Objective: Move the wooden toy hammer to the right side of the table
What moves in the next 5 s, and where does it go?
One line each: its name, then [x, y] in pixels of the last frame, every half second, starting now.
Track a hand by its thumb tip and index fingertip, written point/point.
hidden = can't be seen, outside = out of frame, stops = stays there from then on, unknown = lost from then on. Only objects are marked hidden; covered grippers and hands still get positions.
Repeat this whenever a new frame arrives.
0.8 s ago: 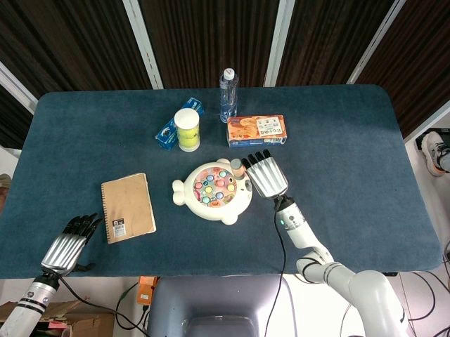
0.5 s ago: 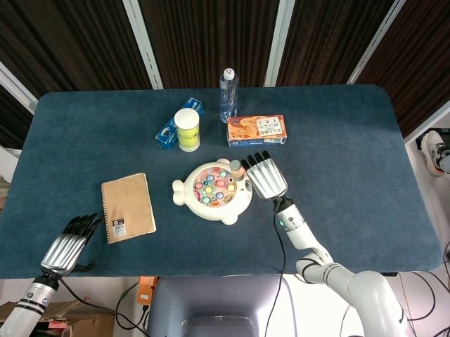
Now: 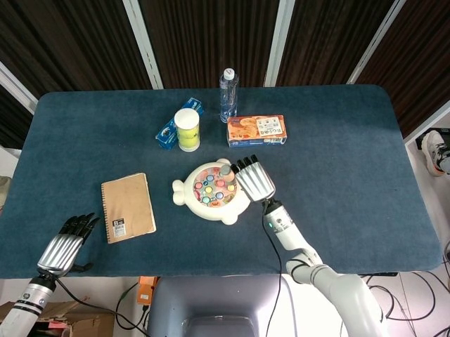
wooden toy hammer: [238, 171] [230, 174] [230, 175] [238, 169] [242, 172] [242, 176] [255, 173] [280, 176] [291, 184] [293, 189] [295, 191]
right robot hand: [238, 178]/[233, 166] [228, 181]/[222, 169] [228, 182]/[222, 171] [237, 176]/[232, 164] [242, 179]/[236, 167] [241, 183]/[235, 172] [254, 180]/[249, 168] [279, 182]/[275, 169] [290, 190]/[287, 176] [291, 194]/[287, 181] [294, 195]/[290, 183]

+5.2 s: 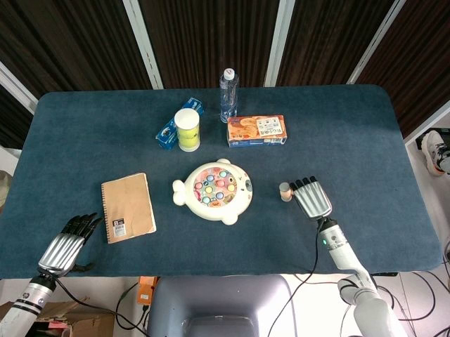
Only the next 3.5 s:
wooden toy hammer: [297, 192] [299, 194] [304, 194] [308, 195] stops
right robot hand: [295, 196]/[291, 184] [298, 199]/[293, 187] [303, 199]/[299, 187] [307, 199]/[302, 185] [309, 199]/[303, 183] [311, 202]/[301, 176] [315, 206]/[304, 173] [321, 211]/[315, 174]

